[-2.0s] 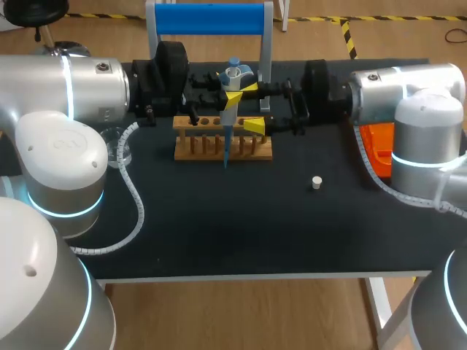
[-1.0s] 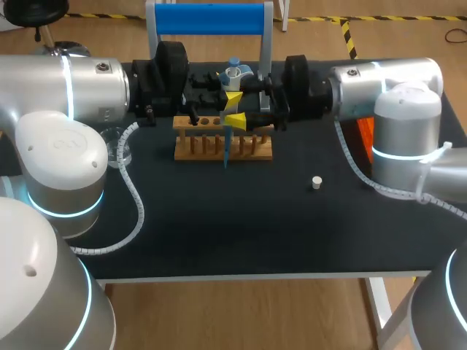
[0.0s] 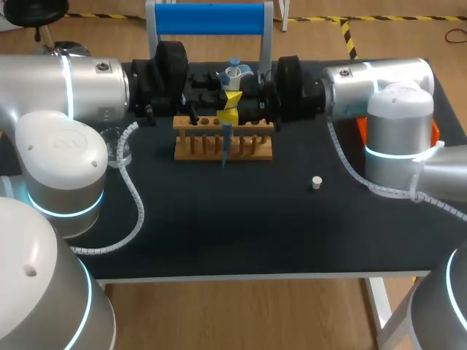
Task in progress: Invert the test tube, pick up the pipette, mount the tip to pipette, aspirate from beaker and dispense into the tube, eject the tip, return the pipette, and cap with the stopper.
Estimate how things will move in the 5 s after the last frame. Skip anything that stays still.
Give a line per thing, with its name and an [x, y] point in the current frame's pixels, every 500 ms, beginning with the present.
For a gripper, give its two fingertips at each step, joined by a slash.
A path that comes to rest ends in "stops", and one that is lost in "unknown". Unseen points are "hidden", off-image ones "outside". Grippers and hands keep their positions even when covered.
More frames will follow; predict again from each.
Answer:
white and blue pipette: [231, 101] [249, 98] [266, 96] [305, 86] [356, 73] [401, 62] [426, 60] [436, 65] [441, 67] stops
translucent pipette tip: [223, 159] [238, 157] [254, 155] [287, 147] [333, 133] [372, 124] [395, 121] [405, 125] [411, 127] stops
robot's left gripper: [236, 83]/[241, 92] [236, 81]/[242, 94] [231, 72]/[247, 104] stops
robot's right gripper: [214, 113]/[212, 101] [214, 112]/[213, 103] [240, 110]/[238, 101] [290, 98]/[288, 89] [339, 85]/[335, 76] [386, 71]/[382, 63] [413, 71]/[410, 62] [425, 73]/[422, 65] [427, 77]/[424, 70] stops

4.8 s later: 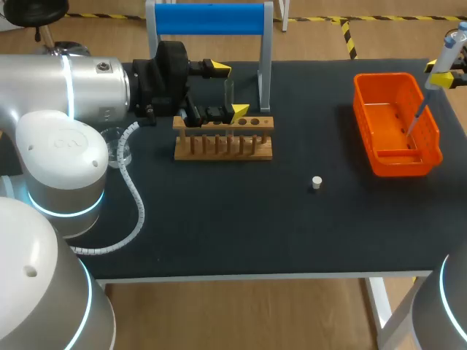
robot's left gripper: [231, 72]/[247, 105] [232, 72]/[248, 105] [264, 60]/[281, 93] [316, 49]/[334, 81] [358, 39]/[377, 71] [387, 36]/[408, 64] [410, 44]/[414, 50] [412, 47]/[412, 47] [419, 44]/[419, 44] [429, 39]/[429, 39] [436, 33]/[436, 33]

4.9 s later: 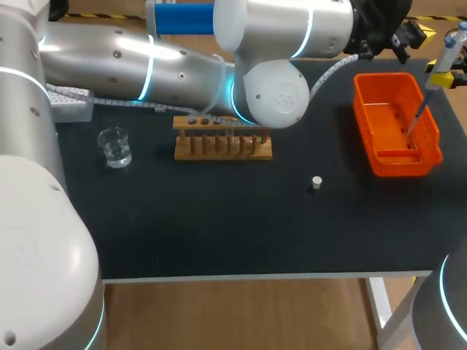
white and blue pipette: [441, 66] [442, 66] [444, 63] [446, 58] stops
translucent pipette tip: [412, 126] [412, 126] [412, 123] [413, 118] stops
robot's left gripper: [435, 33]/[435, 33] [442, 32]/[442, 32] [441, 32]/[441, 32] [441, 32]/[441, 32] [441, 32]/[441, 32] [451, 24]/[451, 24] [455, 19]/[455, 19] [462, 15]/[462, 15] [465, 19]/[465, 19] [463, 22]/[463, 22] [461, 26]/[461, 26]
robot's right gripper: [428, 77]/[424, 69] [428, 77]/[424, 69] [430, 74]/[426, 67] [431, 68]/[427, 60] stops

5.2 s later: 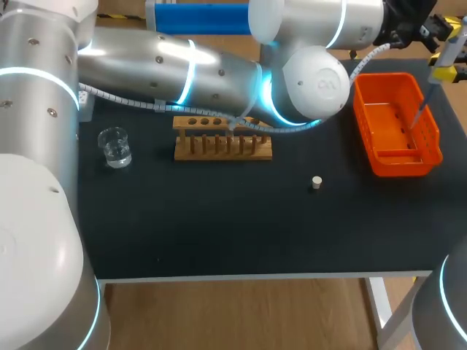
translucent pipette tip: [415, 120] [395, 143] stops
robot's left gripper: [460, 27]/[460, 27] [458, 31]/[458, 31] [454, 13]/[456, 15] outside/[448, 15] outside/[428, 26] [388, 9]/[401, 43] [362, 33]/[364, 64] [330, 48]/[334, 80] [291, 65]/[303, 96] [267, 72]/[280, 102] [263, 71]/[277, 101]

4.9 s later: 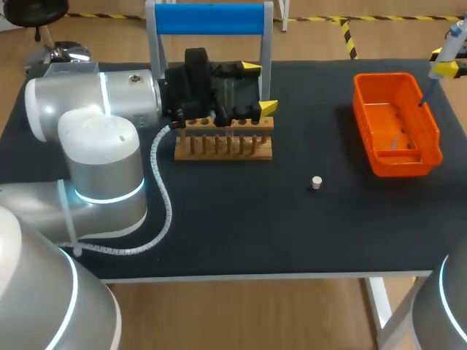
white and blue pipette: [447, 55] [447, 55] [445, 57] [406, 64] [367, 71] [327, 79] [296, 87] [275, 88] [261, 88] [261, 89] [262, 92]
robot's left gripper: [263, 71]/[277, 101] [263, 70]/[276, 100] [262, 70]/[276, 100] [262, 70]/[276, 100] [262, 70]/[276, 100] [262, 70]/[276, 100] [262, 70]/[276, 100] [262, 70]/[276, 100] [262, 70]/[276, 100] [265, 76]/[271, 90] [266, 78]/[270, 86]
robot's right gripper: [432, 66]/[428, 58] [432, 66]/[428, 58] [431, 67]/[428, 59] [400, 78]/[396, 70] [352, 86]/[349, 78] [312, 94]/[309, 86] [282, 101]/[279, 93] [259, 103]/[256, 95] [247, 103]/[243, 94] stops

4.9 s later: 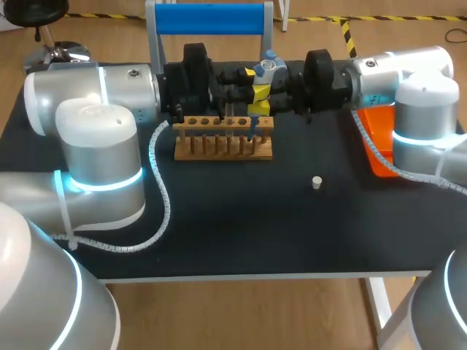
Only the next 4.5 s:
robot's right gripper: [245, 106]/[242, 97] [254, 112]/[245, 86] [296, 104]/[288, 74] [311, 62]/[311, 35] [276, 28]/[281, 3] [248, 23]/outside [238, 29]/[246, 5] [235, 33]/[243, 10] stops

